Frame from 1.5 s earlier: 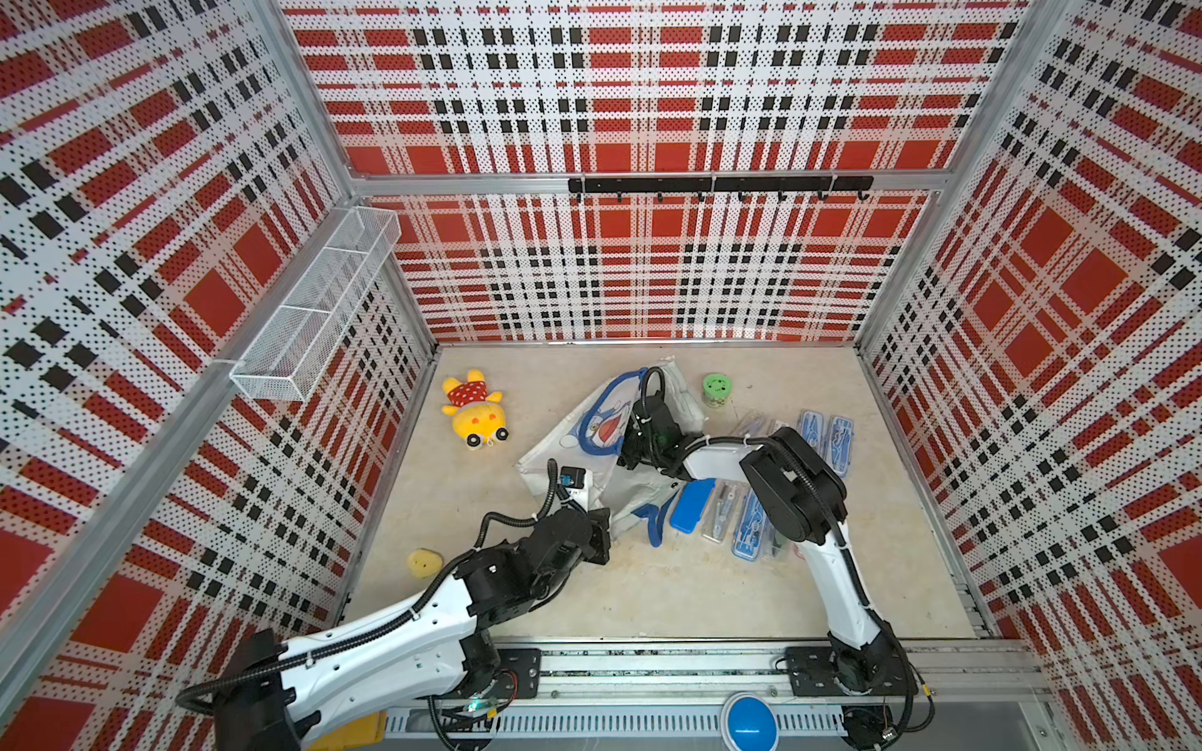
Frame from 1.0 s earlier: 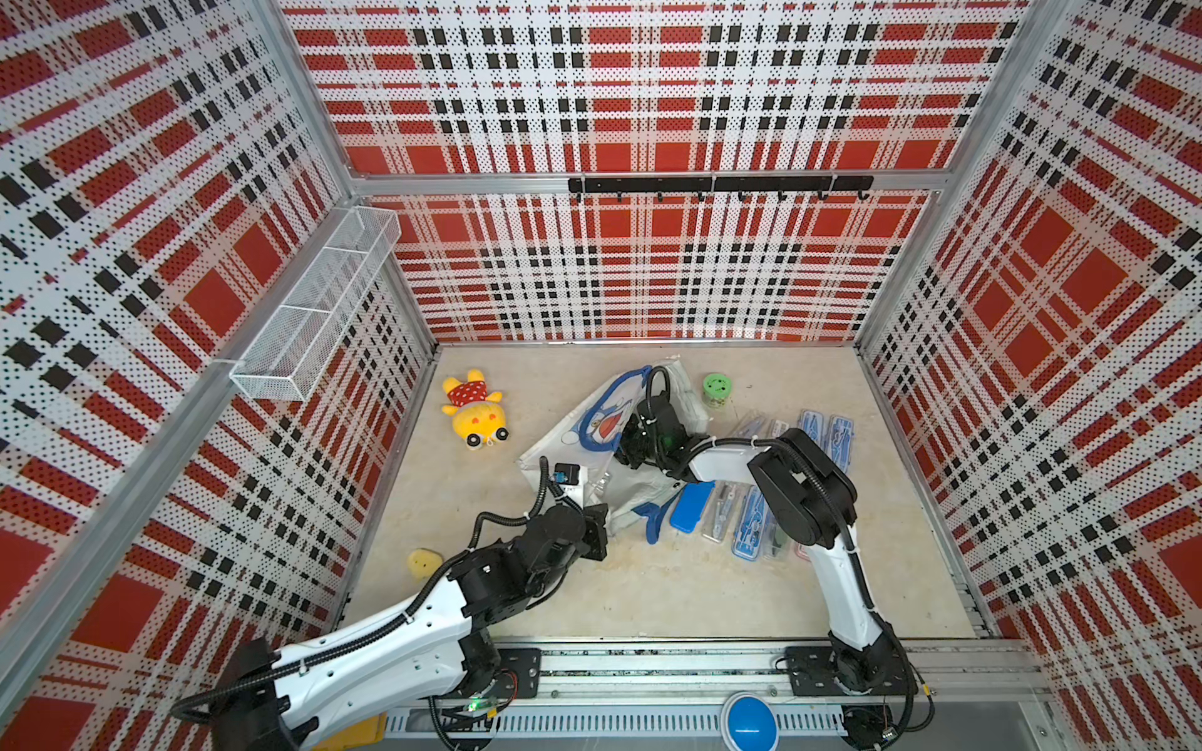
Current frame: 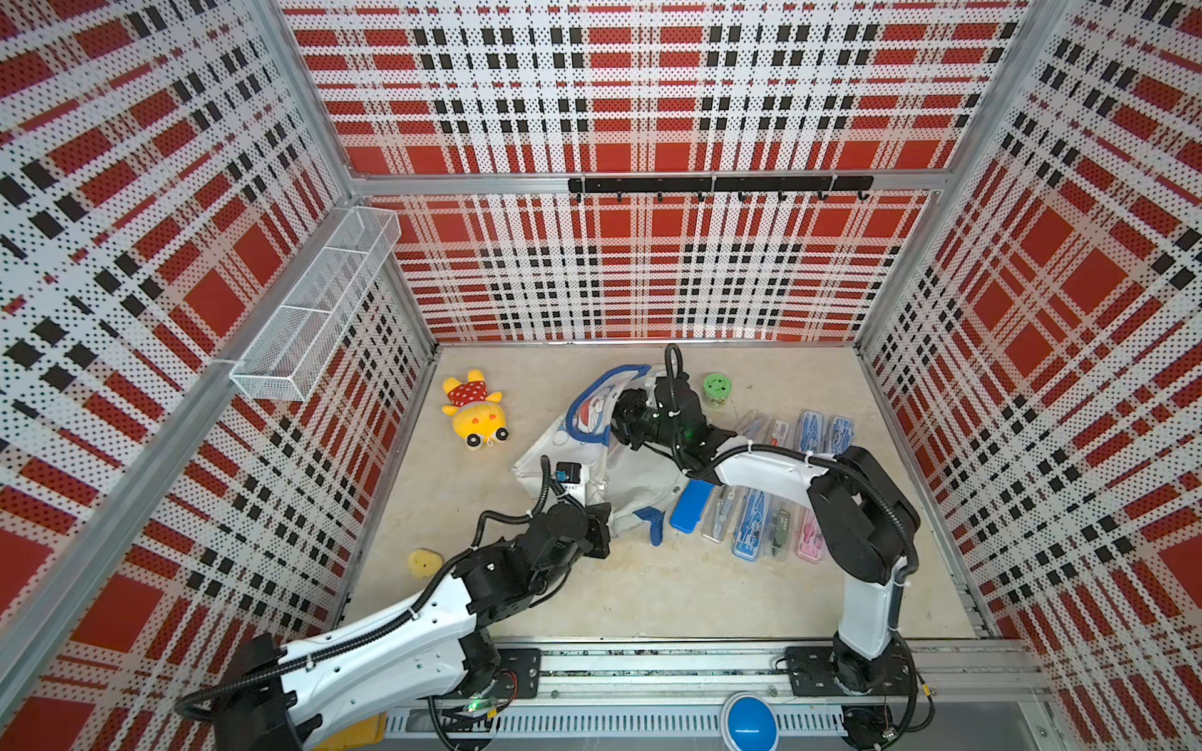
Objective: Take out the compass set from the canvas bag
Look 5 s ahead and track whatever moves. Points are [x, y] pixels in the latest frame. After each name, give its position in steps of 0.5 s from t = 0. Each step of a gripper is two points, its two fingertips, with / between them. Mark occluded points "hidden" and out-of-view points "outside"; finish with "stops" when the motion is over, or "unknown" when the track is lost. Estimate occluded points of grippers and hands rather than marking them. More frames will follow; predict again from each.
white canvas bag with blue handles: [608, 452] [608, 452] [608, 452] [608, 452] [608, 452] [608, 451] [611, 440] [615, 429] [599, 431] [585, 434] [572, 436]
clear pinkish compass set case: hidden hidden hidden hidden hidden hidden [609, 453] [626, 426] [687, 378] [689, 404] [677, 449]
robot's left gripper: [608, 507]/[610, 507] [605, 507]/[607, 507] [606, 507]/[608, 508] [609, 509]/[611, 509] [609, 509]/[611, 510] [604, 507]/[607, 507] [598, 492]/[600, 492] [579, 475]/[581, 475] [560, 471]/[562, 470] [545, 472]/[547, 470] [537, 474]/[539, 472]
robot's right gripper: [596, 400]/[601, 414] [610, 436]/[623, 451] [614, 447]/[628, 461] [610, 448]/[619, 459] [601, 445]/[607, 451] [604, 446]/[609, 451] [610, 428]/[615, 433] [617, 416]/[622, 420] [667, 383]/[671, 388] [704, 419]/[709, 423] [656, 464]/[660, 469]

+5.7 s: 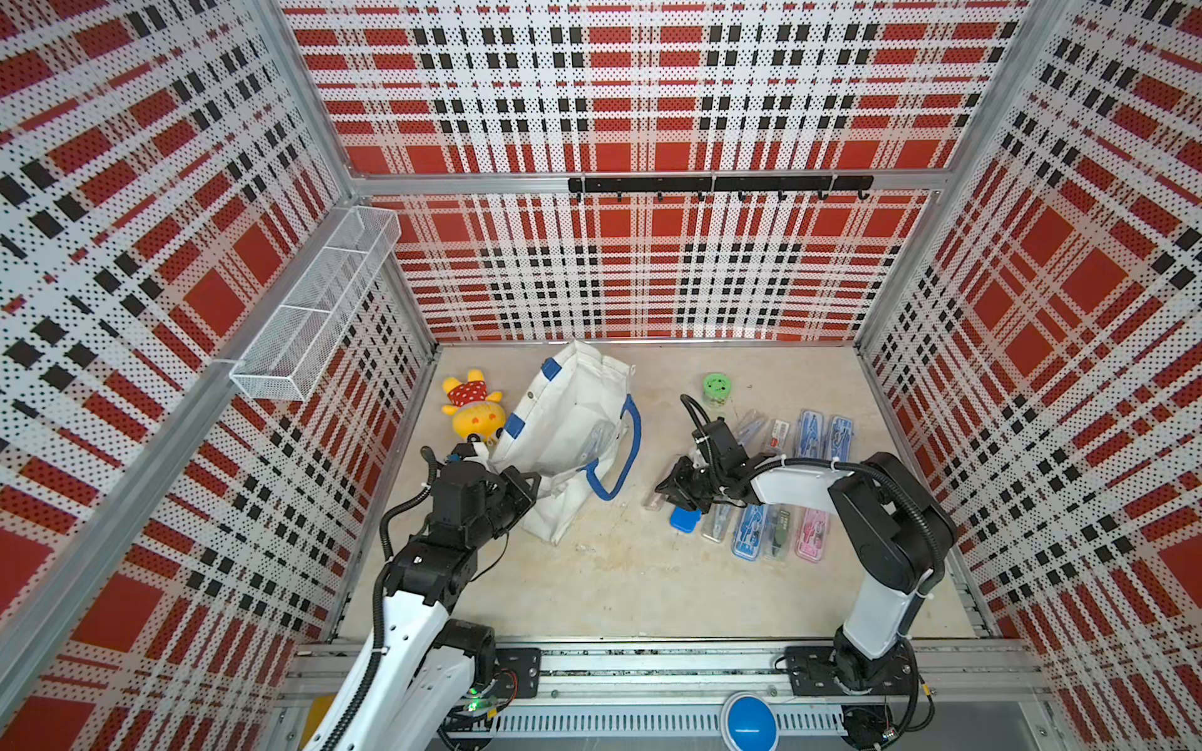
white canvas bag with blue handles: [567, 437] [567, 437] [582, 436] [610, 428] [614, 434] [618, 439] [615, 445] [604, 451] [596, 456] stops
robot's left gripper: [535, 477]/[536, 476] [536, 477]/[537, 476] [562, 479]/[564, 478] [593, 493]/[595, 493] [589, 498]/[591, 498] [592, 496]/[594, 496] [589, 502]/[591, 502] [572, 496]/[574, 496] [585, 507]/[587, 507] [602, 518]/[604, 519] [608, 522]/[610, 523]
robot's right gripper: [656, 491]/[663, 498] [666, 473]/[679, 487] [683, 404]/[697, 414] [626, 429]/[635, 434] [598, 454]/[607, 458] [576, 457]/[589, 467] [571, 424]/[587, 439] [582, 408]/[598, 423] [596, 433]/[616, 451] [594, 437]/[613, 458] [587, 440]/[600, 458]

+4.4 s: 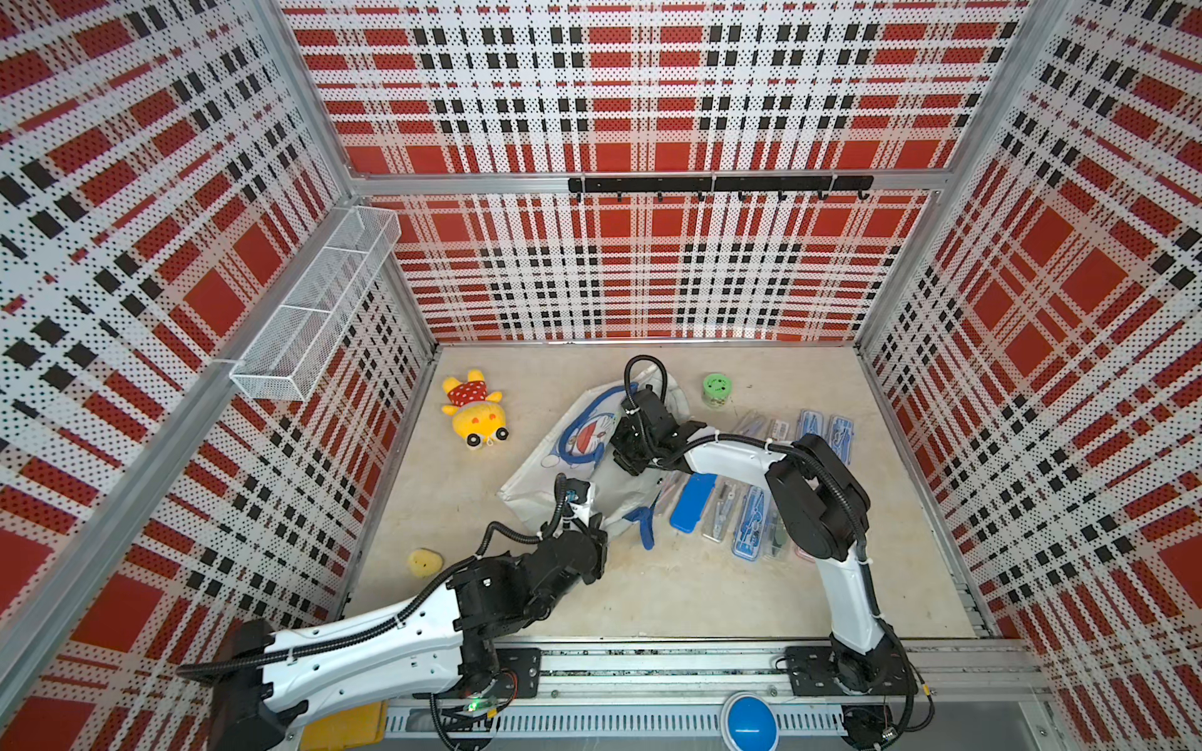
robot's right gripper: [595, 437]/[615, 458] [589, 440]/[603, 460] [585, 447]/[591, 456] [583, 448]/[589, 454] [589, 446]/[601, 461] [583, 446]/[599, 467] [569, 430]/[577, 447] [565, 427]/[568, 437] [581, 429]/[585, 439] stops

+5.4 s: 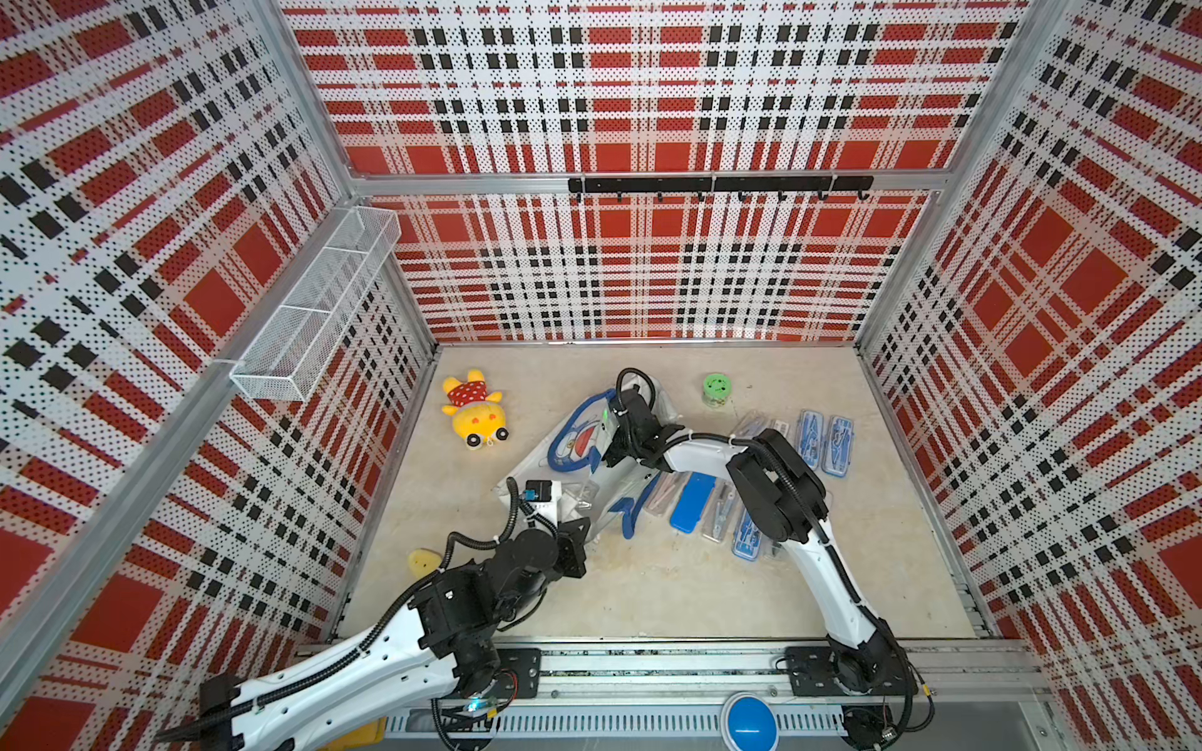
clear greyish compass set case: [599, 486] [599, 486] [604, 487] [608, 488] hidden hidden [594, 486] [595, 484] [598, 470] [600, 436] [607, 406]
robot's left gripper: [588, 523]/[590, 523] [590, 525]/[592, 525] [595, 526]/[597, 526] [598, 526]/[600, 526] [600, 527]/[602, 528] [603, 528]/[605, 528] [591, 524]/[593, 524] [590, 520]/[592, 520] [586, 511]/[588, 511] [564, 492]/[566, 492] [559, 489]/[561, 488]

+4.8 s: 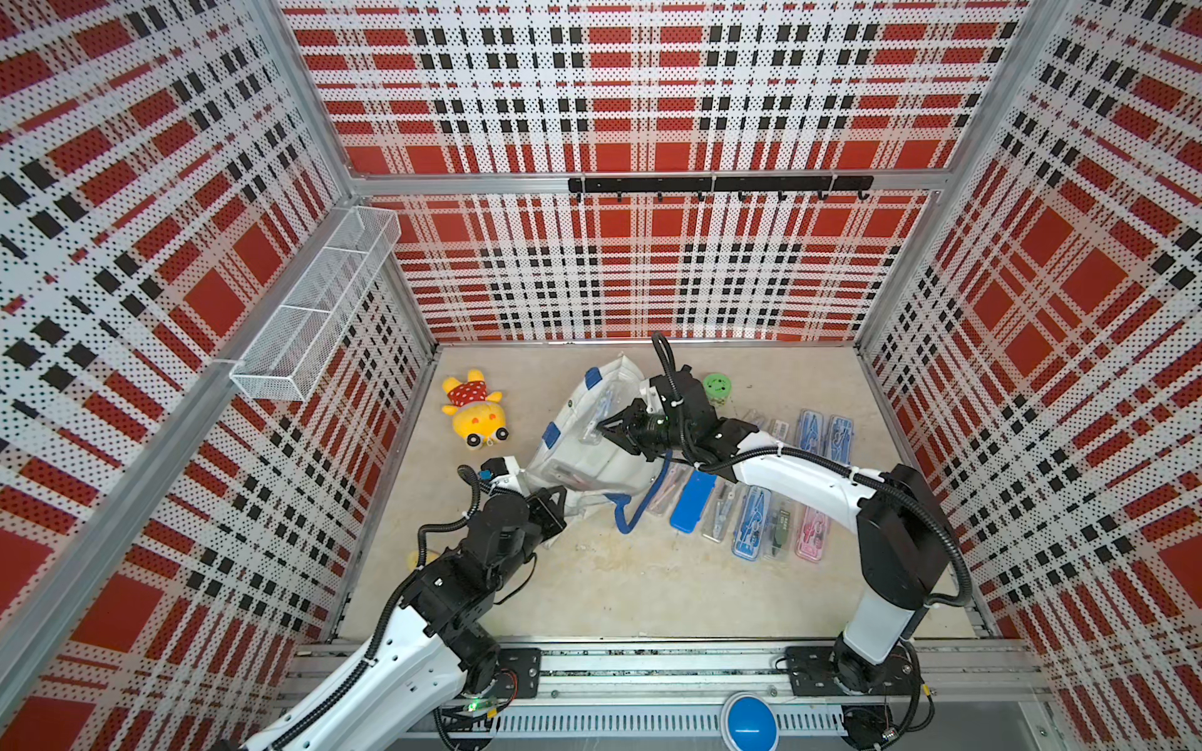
clear greyish compass set case: [601, 417] [618, 386] [671, 390] [708, 411] [704, 426] [702, 430] [701, 433] [701, 434] hidden hidden hidden
robot's left gripper: [561, 490]/[563, 489] [553, 486]/[555, 485] [540, 486]/[542, 485] [534, 488]/[535, 487] [534, 488]/[535, 487] [537, 489]/[538, 488] [542, 486]/[543, 485] [545, 488]/[546, 487] [533, 498]/[550, 486] [513, 443]/[555, 432] [516, 424]/[559, 425]
robot's right gripper: [598, 427]/[601, 431] [602, 409]/[606, 413] [698, 396]/[701, 400] [699, 431]/[702, 436] [698, 439]/[699, 444] [700, 437]/[704, 447] [702, 417]/[715, 435] [641, 428]/[666, 436] [640, 452]/[644, 453] stops

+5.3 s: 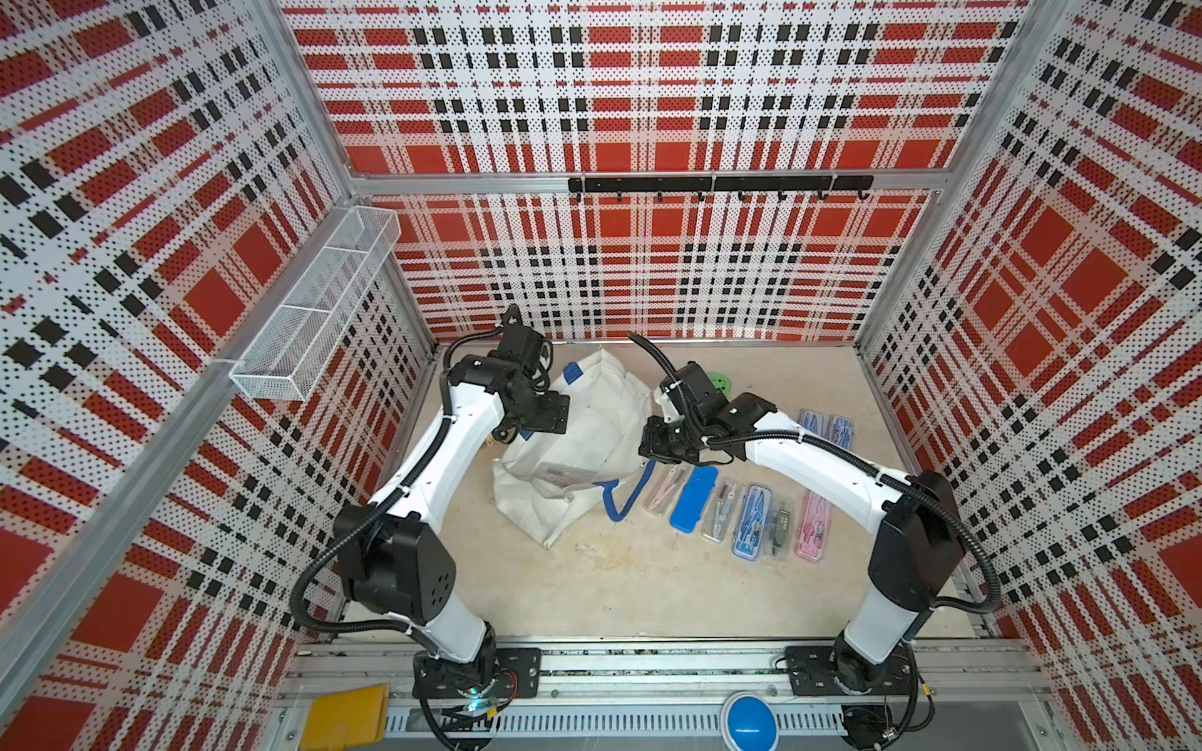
white canvas bag with blue handles: [580, 447] [582, 447] [588, 448] [594, 439] [593, 449] [598, 451] [608, 449] [618, 441] stops
clear compass set case with red parts: [571, 477] [571, 477] [573, 472] [573, 453] [580, 463] [584, 461] [586, 462] [586, 466] [592, 469] stops
robot's left gripper: [523, 420]/[564, 423] [541, 414]/[570, 420] [575, 413]/[578, 414] [568, 385]/[570, 385] [572, 404]/[575, 404] [571, 399]/[574, 399] [579, 392]/[582, 392] [579, 389]/[582, 389] [587, 392]/[589, 392] [595, 398]/[597, 398] [593, 409]/[595, 409]
robot's right gripper: [639, 452]/[643, 452] [639, 451]/[645, 452] [648, 419]/[691, 427] [657, 385]/[694, 402] [599, 447]/[608, 449] [595, 478]/[603, 480] [572, 492]/[605, 490] [593, 479]/[633, 467] [605, 472]/[642, 456] [595, 459]/[632, 442] [585, 464]/[619, 449]

